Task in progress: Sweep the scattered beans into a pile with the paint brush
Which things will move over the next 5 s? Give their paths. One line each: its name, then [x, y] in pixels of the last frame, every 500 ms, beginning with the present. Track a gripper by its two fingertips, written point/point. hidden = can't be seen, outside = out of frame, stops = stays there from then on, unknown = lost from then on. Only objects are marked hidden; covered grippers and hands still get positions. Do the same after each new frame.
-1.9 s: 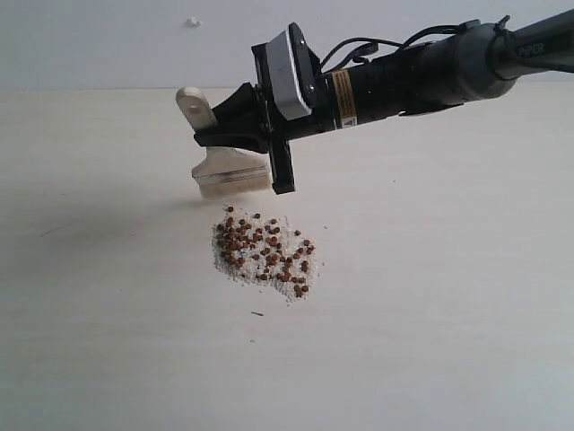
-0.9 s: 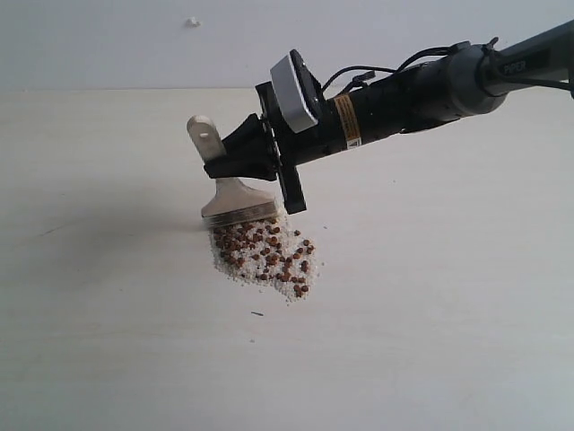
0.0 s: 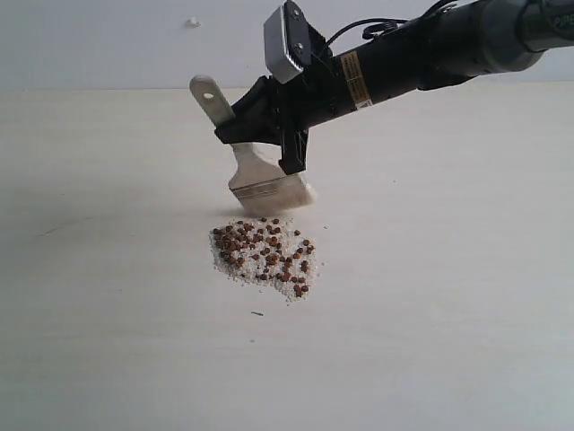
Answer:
white paint brush: [255, 162] [287, 126] [342, 124] [389, 162] [378, 214] [380, 188] [328, 190] [326, 207] [323, 224] [287, 212] [267, 193]
robot's right gripper: [219, 134]/[220, 126] [245, 76]/[249, 69] [300, 77]/[306, 72] [374, 97]/[383, 94] [341, 152]/[350, 149] [363, 111]/[374, 109] [317, 125]/[328, 122] [304, 162]/[315, 158] [302, 163]/[313, 159] [261, 156]/[271, 153] [231, 132]/[242, 129]

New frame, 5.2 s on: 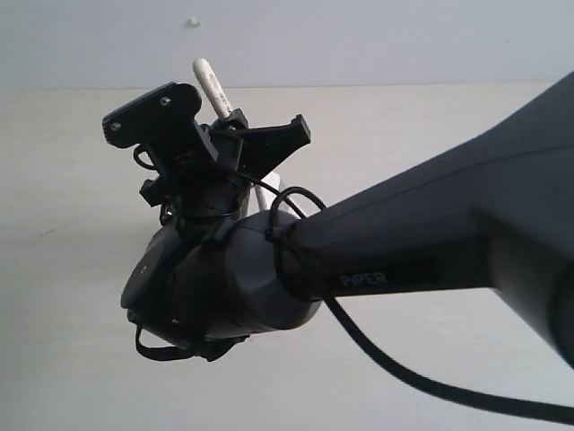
white paint brush: [264, 184] [300, 178] [280, 182] [265, 178] [273, 190] [284, 226] [277, 242] [256, 238] [254, 197] [281, 177] [304, 181]
robot's right gripper: [226, 121]/[236, 116] [297, 112]/[307, 109] [253, 130]/[263, 127] [246, 102]/[255, 98] [234, 128]/[244, 122] [257, 177]/[267, 173] [243, 177]/[253, 173] [229, 166]/[240, 163] [220, 131]/[231, 128] [279, 108]/[289, 105] [257, 139]/[266, 136]

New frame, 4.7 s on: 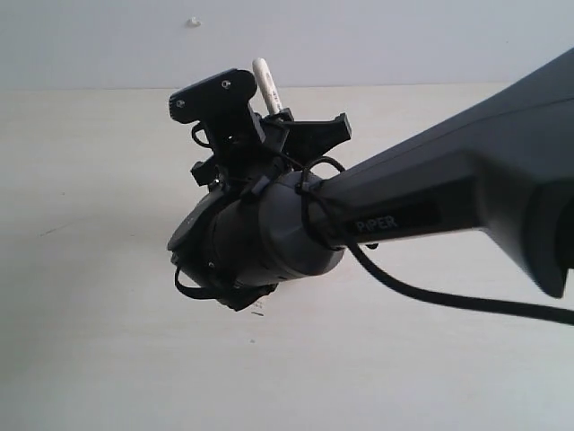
white paint brush: [294, 178] [310, 184] [327, 190] hidden [253, 105] [251, 219] [249, 256] [247, 261] [243, 240] [260, 186] [422, 146]
robot's right gripper: [275, 121]/[285, 118] [244, 141]/[254, 138] [265, 75]/[276, 71] [299, 69]/[309, 59] [209, 57]/[214, 42] [194, 186]/[194, 174] [207, 253]/[207, 242] [203, 238]/[203, 227] [197, 220]/[197, 209] [188, 148]/[188, 135] [401, 6]/[412, 1]

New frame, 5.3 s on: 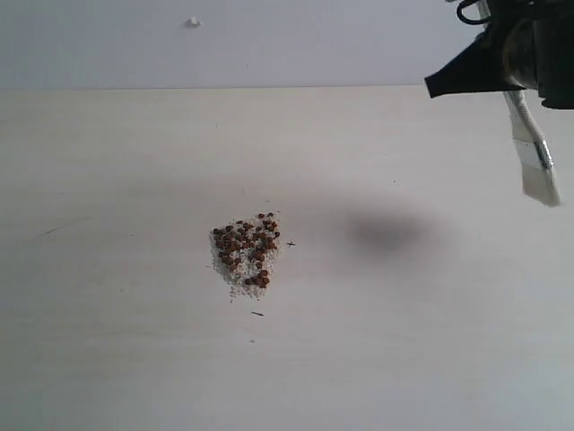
white paint brush: [526, 130] [468, 197] [445, 229] [431, 242] [411, 244] [385, 250] stops
robot's right gripper: [486, 51]/[498, 46] [421, 120]/[431, 117] [409, 188]/[419, 187] [401, 177]/[411, 176] [398, 193]/[407, 192] [385, 191]/[416, 188] [376, 142]/[406, 139] [398, 97]/[419, 95] [461, 64]/[461, 63] outside [437, 106]/[438, 106]

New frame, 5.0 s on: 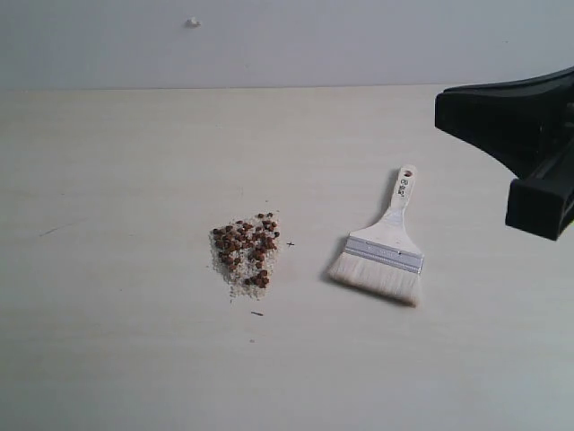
robot's right gripper: [434, 109]/[434, 109] [429, 114]/[429, 114] [541, 39]/[541, 39] [553, 61]/[554, 60] outside outside outside stops

